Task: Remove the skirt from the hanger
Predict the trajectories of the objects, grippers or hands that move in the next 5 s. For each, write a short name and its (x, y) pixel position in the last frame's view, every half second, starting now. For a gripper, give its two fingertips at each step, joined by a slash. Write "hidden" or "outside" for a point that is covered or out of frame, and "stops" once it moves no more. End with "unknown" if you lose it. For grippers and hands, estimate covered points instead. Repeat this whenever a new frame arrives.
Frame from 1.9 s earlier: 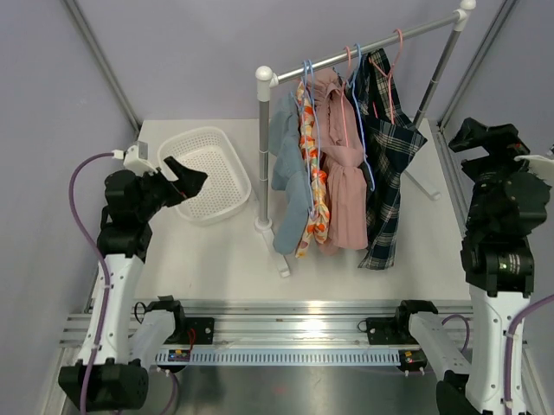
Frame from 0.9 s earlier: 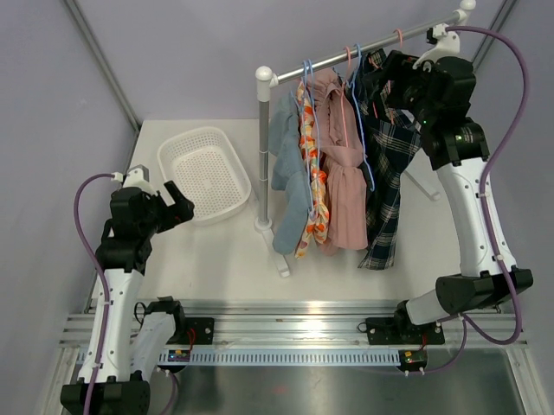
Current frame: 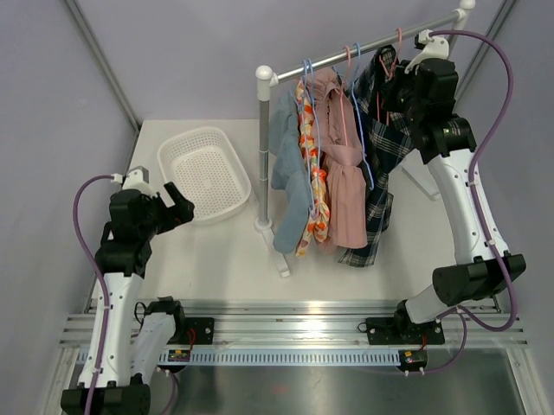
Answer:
dark plaid skirt: (379, 157) (409, 164) (409, 190) (412, 195) (419, 195) (372, 245) (372, 259) (359, 272) (346, 293) (301, 274) (236, 219)
pink wire hanger: (387, 92) (434, 104) (431, 125) (436, 129) (442, 130) (430, 165) (435, 183) (426, 122) (404, 104) (403, 87) (399, 89)
dark grey dotted skirt: (362, 147) (367, 156) (364, 156) (367, 156) (370, 156) (355, 149) (355, 143) (357, 148) (359, 149) (364, 152) (367, 154)
dusty pink skirt: (340, 163) (345, 166) (343, 164) (345, 163) (351, 163) (336, 164) (336, 159) (338, 166) (341, 163) (348, 167) (353, 171)
robot's left gripper: (164, 215)/(193, 204) (206, 136)/(240, 143) (376, 232)/(402, 264) (401, 240)/(423, 266) (412, 259)/(412, 259) (372, 331)/(372, 331) (373, 255)/(373, 255) (329, 322)/(329, 322) (287, 345)/(287, 345) (277, 265)/(277, 265) (207, 132)/(207, 132)
robot's right gripper: (386, 88)/(386, 88) (429, 98)/(429, 98) (428, 121)/(428, 121) (431, 129)/(431, 129) (440, 126)/(440, 126) (428, 140)/(428, 140) (437, 157)/(437, 157) (439, 101)/(439, 101) (398, 71)/(398, 71) (385, 92)/(420, 101) (406, 118)/(443, 129)

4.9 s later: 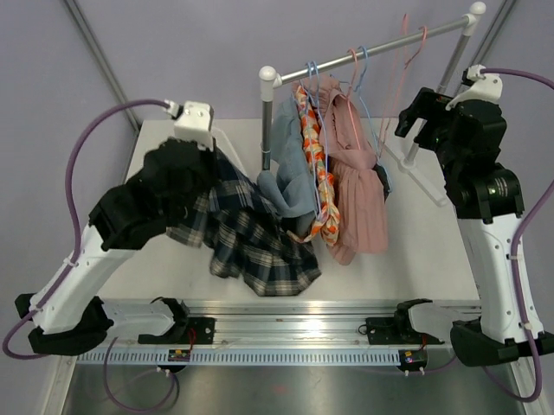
dark plaid skirt: (239, 225) (217, 181) (212, 175) (213, 181) stops
pink wire hanger: (398, 88) (404, 94) (404, 92) (404, 86) (411, 93) (414, 94) (408, 86) stops
dark grey dotted skirt: (368, 154) (362, 152) (364, 151) (368, 145) (374, 138) (391, 163) (400, 185) (403, 191) (401, 197) (397, 185) (397, 178)
blue wire hanger: (366, 119) (362, 119) (362, 119) (371, 114) (393, 105) (419, 126) (429, 147) (433, 155) (432, 157) (427, 145) (428, 143)
robot's left gripper: (214, 152)/(214, 152) (186, 68)/(186, 68) (178, 137)/(208, 132) (157, 181)/(191, 173) (195, 173)/(231, 176) (341, 172)/(373, 199) (389, 203)/(414, 235) (423, 227)/(423, 227) (361, 250)/(361, 250) (367, 243)/(393, 282) (401, 254)/(424, 294)
robot's right gripper: (403, 114)/(441, 124) (399, 144)/(435, 154) (378, 132)/(410, 138) (363, 107)/(375, 109) (382, 99)/(382, 99) (413, 116)/(413, 116) (423, 140)/(423, 140) (425, 145)/(425, 145) (426, 148)/(426, 148) (421, 137)/(421, 137) (425, 133)/(425, 133)

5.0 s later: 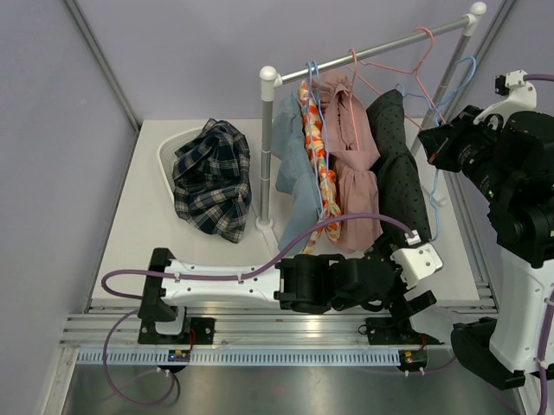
pink wire hanger: (404, 86) (404, 88) (405, 90) (406, 91) (407, 92) (410, 93) (405, 93) (407, 95) stops
dark grey dotted skirt: (396, 177) (399, 186) (399, 186) (400, 209) (406, 227) (383, 221) (344, 281) (333, 306) (217, 246) (168, 180) (195, 166)
blue wire hanger: (428, 143) (438, 152) (435, 154) (428, 149) (422, 139) (411, 98) (401, 87) (390, 96) (391, 103) stops
dusty pink skirt: (351, 164) (349, 164) (349, 164) (346, 164) (344, 164) (343, 164) (338, 159) (344, 163) (345, 164) (350, 164) (355, 167)
robot's left gripper: (401, 255)/(424, 295) (396, 246)/(423, 286) (404, 250)/(409, 256) (385, 283)/(385, 283) (379, 347)/(379, 347) (368, 354)/(368, 354) (344, 364)/(344, 364) (337, 321)/(337, 321) (188, 152)/(188, 152) (150, 110)/(150, 110) (167, 101)/(168, 101)
robot's right gripper: (424, 133)/(424, 133) (430, 141)/(430, 141) (428, 143)/(428, 143) (429, 143)/(429, 143) (423, 133)/(423, 133) (407, 99)/(407, 99) (401, 73)/(401, 73) (380, 95)/(380, 95) (369, 115)/(400, 123) (378, 122)/(411, 128) (385, 144)/(418, 148)

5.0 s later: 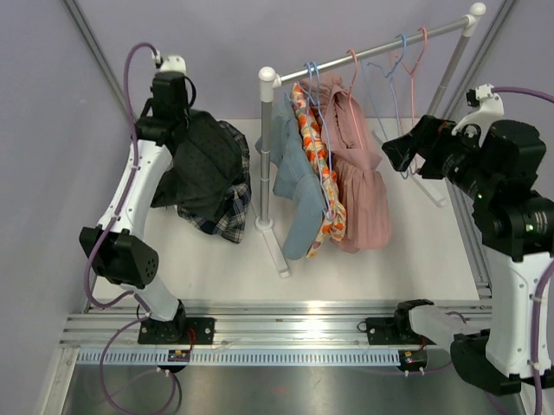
dark grey dotted skirt: (198, 166) (187, 171) (185, 177) stops
blue wire hanger: (389, 104) (388, 102) (386, 99) (400, 100) (392, 100) (394, 102) (392, 102) (393, 102) (393, 101) (394, 96) (396, 95)
dusty pink skirt: (355, 168) (355, 166) (356, 167) (367, 166) (389, 179) (388, 191) (389, 196) (390, 228) (348, 306) (327, 330) (323, 320)
pink wire hanger: (353, 119) (353, 119) (352, 118) (371, 113) (404, 133) (402, 141) (403, 144) (411, 192) (390, 304) (384, 353) (385, 328)
robot's left gripper: (170, 110)/(175, 109) (176, 165)/(210, 162) (176, 216)/(208, 213) (204, 187)/(240, 193) (323, 165)/(359, 190) (388, 227)/(415, 266) (403, 246)/(419, 264) (418, 313)/(418, 313) (383, 393)/(383, 393) (324, 350)/(324, 350) (302, 327)/(302, 327)
robot's right gripper: (386, 145)/(419, 148) (356, 121)/(381, 120) (346, 115)/(349, 115) (367, 112)/(367, 112) (400, 132)/(400, 132) (400, 142)/(400, 142) (399, 143)/(399, 143) (403, 140)/(403, 140) (414, 108)/(414, 108) (361, 209)/(382, 211) (359, 246)/(382, 252)

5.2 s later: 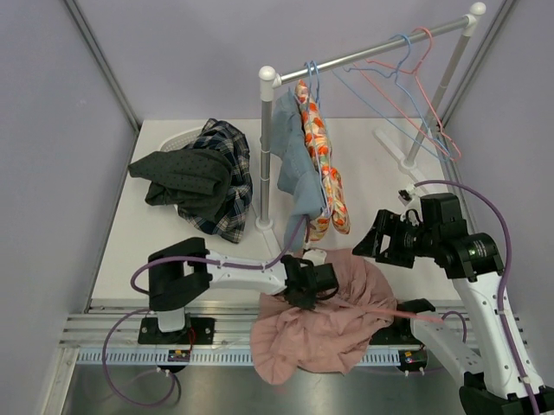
dark plaid skirt: (215, 181) (215, 181) (215, 181) (197, 173) stops
pink wire hanger: (410, 91) (409, 88) (410, 86) (394, 91) (386, 93) (391, 94) (389, 99) (388, 95) (409, 97) (400, 95) (392, 96)
dark grey dotted skirt: (184, 179) (184, 179) (184, 179) (164, 175) stops
blue wire hanger: (396, 95) (396, 94) (400, 97) (365, 94) (364, 94) (372, 95) (370, 99) (366, 95) (378, 95) (373, 95) (367, 95)
dusty pink skirt: (322, 315) (320, 313) (319, 311) (272, 246) (277, 253) (282, 258) (282, 258) (282, 258) (278, 269) (273, 264) (214, 216)
pink wire hanger: (385, 313) (385, 291) (385, 285) (333, 214) (331, 212) (331, 213) (331, 212) (334, 209) (362, 189) (380, 195) (380, 207)
white and silver clothes rack: (360, 127) (360, 127) (360, 127) (341, 111) stops
robot's left gripper: (303, 304)/(303, 304) (299, 303)/(299, 303) (299, 300)/(299, 300) (232, 218)/(232, 218) (251, 238)/(251, 238) (255, 251)/(255, 251) (253, 250)/(253, 250) (246, 253)/(246, 253) (229, 293)/(229, 293) (237, 260)/(237, 260) (163, 139)/(163, 139)
robot's right gripper: (354, 251)/(376, 258) (362, 213)/(386, 219) (378, 222)/(408, 228) (382, 212)/(411, 220) (348, 214)/(372, 223) (344, 198)/(366, 206) (340, 214)/(350, 216) (345, 215)/(345, 215) (384, 185)/(384, 185) (392, 195)/(392, 195) (395, 212)/(395, 212)

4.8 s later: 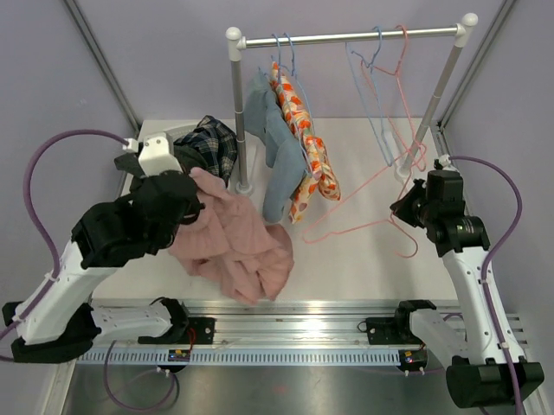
pink wire hanger: (395, 95) (389, 97) (377, 93) (389, 98) (387, 97) (391, 94) (394, 97) (389, 97) stops
blue wire hanger: (370, 95) (363, 95) (358, 94) (362, 97) (367, 97) (363, 97) (365, 97) stops
dusty pink skirt: (232, 238) (193, 191) (192, 192) (190, 190) stops
pink wire hanger: (381, 206) (379, 209) (378, 205) (379, 199) (386, 196) (382, 198) (381, 198) (357, 207) (330, 273) (331, 300) (338, 295)
robot's left gripper: (194, 184)/(194, 184) (142, 91)/(142, 91) (157, 144)/(190, 137) (259, 155)/(288, 191) (362, 227)/(375, 266) (372, 226)/(387, 269) (349, 210)/(355, 222) (340, 235)/(340, 235) (316, 303)/(316, 303) (305, 329)/(305, 330) (310, 313)/(310, 313)
robot's right gripper: (394, 208)/(394, 208) (395, 212)/(395, 212) (396, 209)/(396, 209) (393, 207)/(393, 207) (396, 204)/(396, 204) (395, 209)/(395, 209) (391, 210)/(391, 210) (381, 201)/(407, 209) (384, 228)/(410, 199) (379, 297)/(368, 245) (395, 322)/(378, 286)

